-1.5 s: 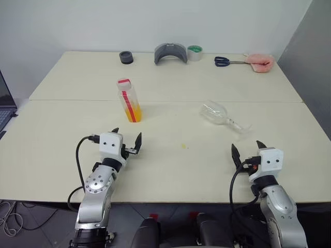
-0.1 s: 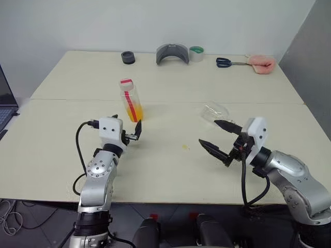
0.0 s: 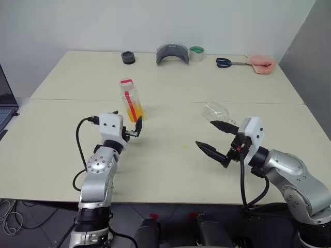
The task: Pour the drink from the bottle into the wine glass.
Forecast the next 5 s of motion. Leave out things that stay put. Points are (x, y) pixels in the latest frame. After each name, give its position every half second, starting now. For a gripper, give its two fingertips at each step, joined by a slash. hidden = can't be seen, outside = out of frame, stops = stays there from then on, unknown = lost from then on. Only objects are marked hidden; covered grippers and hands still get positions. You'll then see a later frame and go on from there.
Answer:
clear bottle of orange drink: (131, 102) (131, 102) (131, 102) (131, 102) (131, 102) (133, 102) (153, 106) (181, 115) (187, 121) (193, 127) (194, 127)
bottle cap with red tape: (126, 84) (126, 84) (126, 84) (126, 84) (126, 84) (130, 84) (150, 87) (180, 97) (189, 104) (198, 111) (198, 111)
left gripper: (118, 111)/(141, 115) (119, 102)/(142, 106) (119, 93)/(143, 96) (121, 88)/(144, 91) (122, 88)/(145, 90) (126, 89)/(139, 90) (147, 92)/(161, 94) (181, 101)/(192, 108) (192, 107)/(200, 117) (203, 114)/(207, 126) (203, 114)/(208, 126)
right gripper: (195, 141)/(210, 122) (189, 140)/(203, 119) (183, 139)/(197, 116) (178, 139)/(190, 117) (179, 140)/(191, 117) (179, 139)/(191, 117) (185, 132)/(199, 111) (192, 129)/(208, 110) (188, 123)/(205, 105) (184, 117)/(202, 100) (186, 110)/(197, 100)

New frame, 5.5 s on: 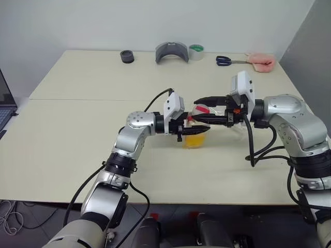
right gripper: (191, 117)/(193, 103) (187, 113)/(201, 99) (184, 111)/(204, 96) (186, 115)/(199, 100) (188, 119)/(195, 104) (191, 119)/(200, 101) (184, 110)/(206, 97) (185, 102)/(206, 93) (185, 105)/(197, 98) (191, 119)/(195, 106) (192, 122)/(205, 98)

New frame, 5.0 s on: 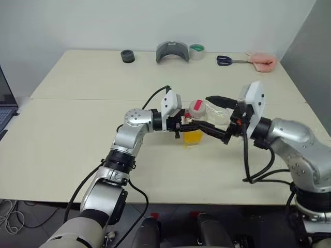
right gripper: (192, 122)/(205, 98) (187, 109)/(206, 90) (189, 110)/(208, 92) (193, 113)/(212, 96) (194, 114)/(213, 96) (187, 110)/(206, 91) (185, 108)/(204, 90) (187, 111)/(206, 92) (186, 113)/(205, 94) (185, 112)/(202, 95) (185, 111)/(200, 95)

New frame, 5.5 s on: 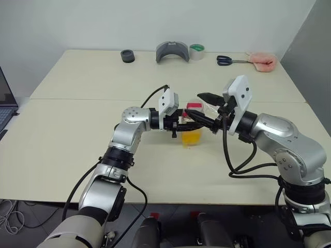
clear bottle of orange drink: (192, 125) (193, 125) (188, 121) (179, 115) (146, 101) (123, 98) (113, 99) stops
bottle cap with red tape: (195, 106) (201, 99) (259, 113) (260, 138) (253, 147) hidden hidden hidden hidden (255, 149) (255, 149)
left gripper: (201, 111)/(204, 125) (201, 112)/(205, 125) (196, 109)/(201, 121) (185, 103)/(192, 113) (145, 89)/(157, 95) (117, 86)/(134, 91) (105, 88)/(126, 94) (103, 101)/(124, 106) (119, 120)/(138, 128) (154, 127)/(168, 143) (182, 132)/(190, 153)
right gripper: (184, 110)/(197, 95) (190, 101)/(201, 88) (251, 111)/(264, 107) (260, 130)/(272, 131) (219, 125)/(237, 112) (182, 126)/(198, 107) (163, 128)/(177, 108) (165, 138)/(178, 118) (191, 136)/(216, 118) (220, 125)/(258, 110) (227, 128)/(256, 110)

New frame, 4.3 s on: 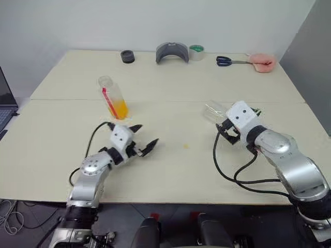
clear bottle of orange drink: (113, 99) (113, 99) (113, 99) (113, 99) (113, 99) (113, 99) (113, 99) (113, 99) (113, 99) (108, 100) (104, 101)
bottle cap with red tape: (255, 149) (255, 149) (255, 149) (255, 149) (255, 149) (255, 149) (255, 149) (255, 149) (255, 149) (251, 147) (248, 146)
clear wine glass: (224, 118) (224, 118) (224, 118) (224, 118) (223, 115) (221, 115) (217, 107) (215, 81) (218, 96) (208, 102) (190, 103)
left gripper: (143, 125)/(159, 138) (171, 130)/(181, 149) (186, 131)/(195, 153) (187, 130)/(197, 151) (185, 129)/(195, 150) (185, 128)/(194, 150) (185, 128)/(194, 149) (177, 121)/(189, 140) (170, 119)/(181, 137) (159, 116)/(172, 132) (148, 112)/(164, 127)
right gripper: (217, 125)/(259, 110) (224, 127)/(257, 110) (224, 127)/(250, 109) (224, 125)/(239, 113) (223, 121)/(231, 116) (221, 122)/(228, 116) (217, 115)/(224, 110) (211, 94)/(219, 91) (210, 104)/(218, 103) (198, 108)/(205, 107) (181, 109)/(188, 108)

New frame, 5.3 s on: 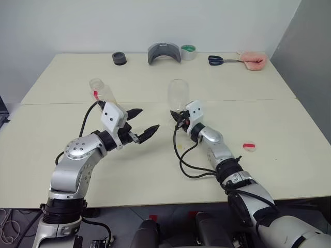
clear bottle of orange drink: (105, 100) (105, 100) (105, 100) (108, 100) (112, 99) stops
left gripper: (143, 110)/(159, 125) (142, 107)/(159, 122) (143, 105)/(161, 120) (136, 110)/(155, 122) (114, 119)/(136, 124) (100, 113)/(123, 116) (98, 106)/(121, 109) (98, 102)/(120, 106) (101, 98)/(122, 102) (104, 93)/(122, 98) (108, 93)/(122, 97)
right gripper: (170, 111)/(177, 109) (163, 118)/(182, 110) (167, 123)/(184, 113) (175, 134)/(189, 121) (179, 147)/(192, 129) (176, 150)/(188, 130) (174, 151)/(185, 130) (171, 150)/(183, 128) (169, 149)/(181, 127) (168, 147)/(180, 124) (168, 147)/(179, 123)

